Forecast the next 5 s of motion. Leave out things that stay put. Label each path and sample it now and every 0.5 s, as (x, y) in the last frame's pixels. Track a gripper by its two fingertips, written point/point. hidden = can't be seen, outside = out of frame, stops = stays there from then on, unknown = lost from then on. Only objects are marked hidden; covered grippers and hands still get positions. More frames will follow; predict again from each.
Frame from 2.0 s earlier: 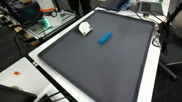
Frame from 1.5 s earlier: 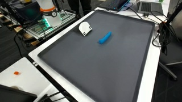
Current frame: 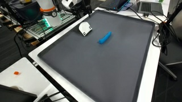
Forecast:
white dough scraper: (85, 28) (85, 28) (85, 28) (86, 28) (86, 27) (87, 27) (88, 25) (91, 20) (96, 15) (102, 17) (106, 19)
gripper: (79, 18)/(89, 17) (81, 23)/(90, 22) (83, 25)/(90, 25) (86, 26)/(88, 26) (88, 25)/(88, 25) (88, 25)/(89, 25) (90, 23)/(90, 23) (91, 18)/(91, 17) (95, 13)/(95, 13) (100, 15)/(100, 15) (103, 18)/(103, 18)

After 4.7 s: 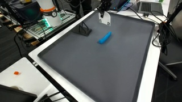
white dough scraper: (105, 19) (107, 19) (109, 19) (110, 23) (111, 27) (112, 29) (113, 29) (112, 30) (111, 30) (110, 30) (109, 31)
gripper: (102, 17)/(102, 17) (103, 18)/(103, 18) (105, 18)/(106, 18) (107, 23)/(107, 23) (108, 26)/(108, 26) (109, 28)/(109, 28) (109, 29)/(109, 28) (109, 29)/(109, 29) (108, 30)/(108, 30) (107, 30)/(107, 30) (106, 30)/(106, 29)

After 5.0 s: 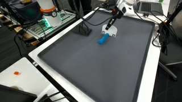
white dough scraper: (109, 31) (108, 30) (107, 29) (105, 28) (106, 26) (107, 25) (108, 26) (109, 29) (109, 30) (109, 31) (109, 32)
gripper: (106, 30)/(106, 29) (105, 29)/(105, 29) (104, 28)/(104, 28) (102, 27)/(102, 27) (102, 25)/(103, 25) (104, 22)/(104, 22) (105, 24)/(105, 24) (106, 28)/(106, 27) (106, 30)/(106, 29) stops

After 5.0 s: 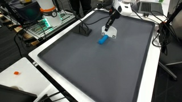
white dough scraper: (109, 32) (109, 32) (107, 33) (105, 32) (104, 32) (104, 30) (105, 28) (105, 29) (105, 31) (106, 32) (106, 33)
gripper: (106, 31)/(106, 31) (105, 32)/(105, 31) (104, 31)/(104, 31) (101, 31)/(102, 31) (101, 31)/(101, 30) (100, 29)/(101, 28) (101, 26)/(102, 26) (101, 28)/(101, 27) (102, 30)/(102, 29) (102, 31)/(102, 31) (103, 32)/(103, 32)

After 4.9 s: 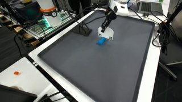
white dough scraper: (106, 33) (106, 34) (106, 35) (105, 35) (103, 35) (102, 34) (100, 33) (102, 32) (103, 32) (104, 33) (104, 34)
gripper: (102, 32)/(102, 32) (103, 33)/(103, 33) (102, 34)/(103, 34) (102, 34)/(102, 34) (100, 33)/(100, 33) (99, 33)/(99, 33) (97, 32)/(97, 32) (98, 31)/(98, 30) (100, 31)/(100, 30) (102, 31)/(102, 31) (101, 32)/(101, 32)

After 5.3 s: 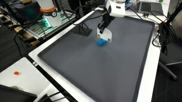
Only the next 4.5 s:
white dough scraper: (104, 35) (105, 36) (105, 37) (105, 38) (105, 38) (104, 38) (103, 37) (101, 36) (99, 33) (98, 29)
gripper: (101, 33)/(101, 33) (102, 35)/(102, 34) (102, 35)/(102, 35) (102, 37)/(102, 36) (102, 37)/(102, 37) (101, 36)/(101, 36) (100, 36)/(100, 35) (98, 34)/(98, 34) (96, 32)/(96, 32) (94, 27)/(95, 27)

